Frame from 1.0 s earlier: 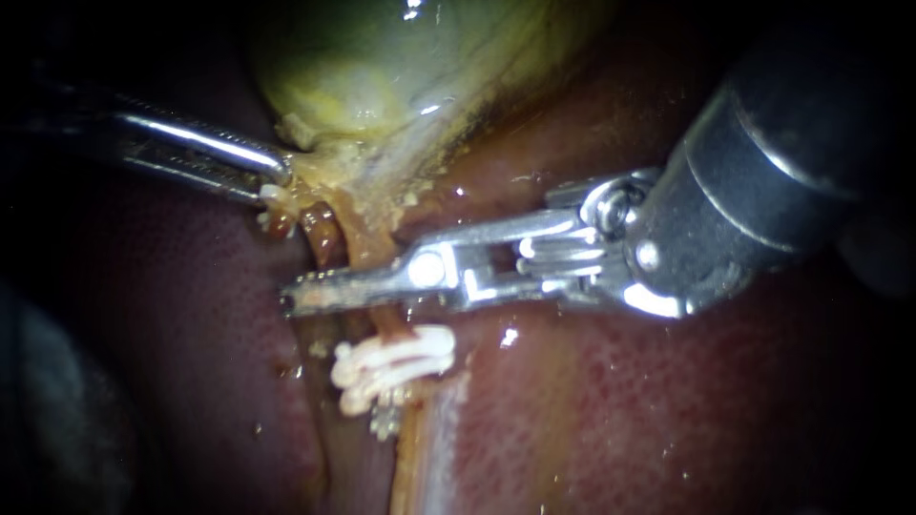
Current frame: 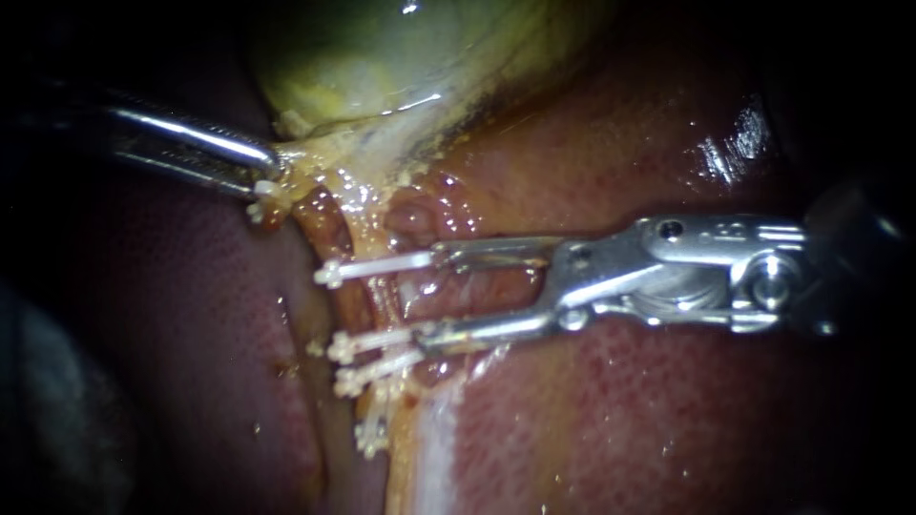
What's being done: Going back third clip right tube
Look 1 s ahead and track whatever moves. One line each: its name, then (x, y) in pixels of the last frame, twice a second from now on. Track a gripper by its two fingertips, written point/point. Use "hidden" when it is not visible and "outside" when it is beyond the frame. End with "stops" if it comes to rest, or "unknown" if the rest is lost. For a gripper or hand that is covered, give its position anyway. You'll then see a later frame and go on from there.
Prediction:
white surgical clip: (372, 267) (370, 269) (401, 286)
green gallbladder: (412, 69) (412, 70) (429, 83)
left gripper: (282, 164)/(268, 197) (281, 168)/(266, 200) (319, 186)/(305, 220)
right gripper: (432, 256)/(419, 340) (525, 266)/(526, 363) (560, 262)/(564, 362)

